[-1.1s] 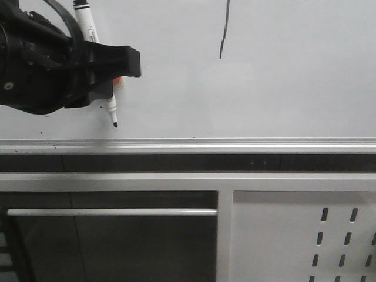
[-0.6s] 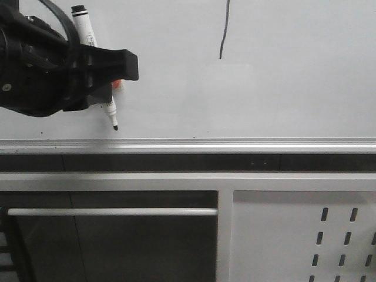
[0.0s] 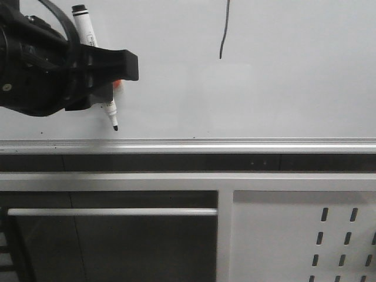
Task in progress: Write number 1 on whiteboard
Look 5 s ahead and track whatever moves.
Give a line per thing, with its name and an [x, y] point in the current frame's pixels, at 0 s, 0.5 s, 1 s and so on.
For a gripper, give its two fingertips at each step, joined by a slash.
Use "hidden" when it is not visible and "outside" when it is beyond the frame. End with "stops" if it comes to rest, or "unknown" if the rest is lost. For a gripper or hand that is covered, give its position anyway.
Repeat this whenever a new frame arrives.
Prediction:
robot's left gripper: [98, 93]/[107, 92] [91, 94]/[115, 90] [87, 93]/[124, 86] [76, 82]/[117, 70] [24, 21]/[27, 18] outside outside stops

